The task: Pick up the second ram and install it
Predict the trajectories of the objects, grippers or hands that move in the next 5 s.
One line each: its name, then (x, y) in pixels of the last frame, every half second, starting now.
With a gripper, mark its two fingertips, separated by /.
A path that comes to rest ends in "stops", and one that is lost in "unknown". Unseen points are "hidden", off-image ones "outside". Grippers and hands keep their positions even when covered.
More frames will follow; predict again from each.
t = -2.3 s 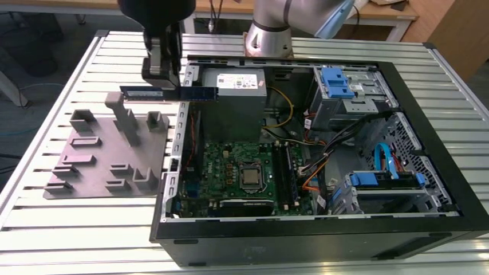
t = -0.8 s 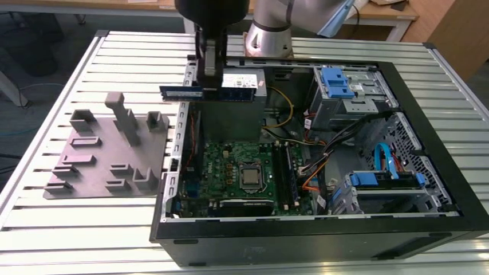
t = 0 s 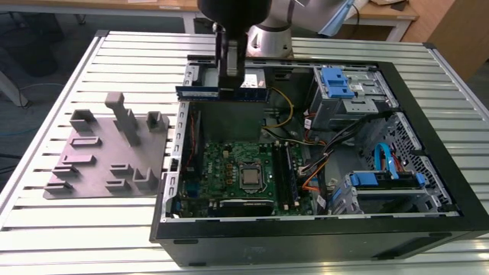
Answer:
blue RAM stick: (222, 94) (233, 94) (245, 95) (251, 97) (257, 101) (263, 104) (265, 107) (266, 111) (267, 114) (268, 117) (269, 120)
gripper: (226, 98)/(226, 98) (236, 98)/(236, 98) (247, 98)/(247, 98) (256, 99)/(256, 99) (261, 102)/(261, 103) (264, 106)/(264, 107) (266, 110)/(266, 111) (268, 114)/(268, 115) (269, 117)/(269, 118) (270, 120)/(270, 120) (271, 122)/(271, 123)

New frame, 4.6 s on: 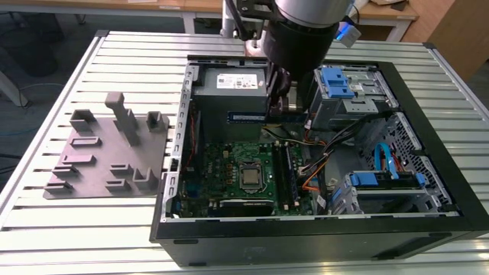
blue RAM stick: (268, 118) (270, 120) (271, 122) (272, 124) (274, 126) (275, 128) (276, 129) (277, 131) (277, 138) (278, 146) (278, 152)
gripper: (270, 120)/(270, 121) (271, 123)/(271, 123) (273, 125)/(273, 125) (274, 126)/(274, 127) (276, 128)/(276, 128) (277, 130)/(277, 130) (278, 131)/(278, 131) (278, 133)/(279, 134) (279, 138)/(279, 138) (279, 146)/(279, 147) (279, 154)/(279, 154)

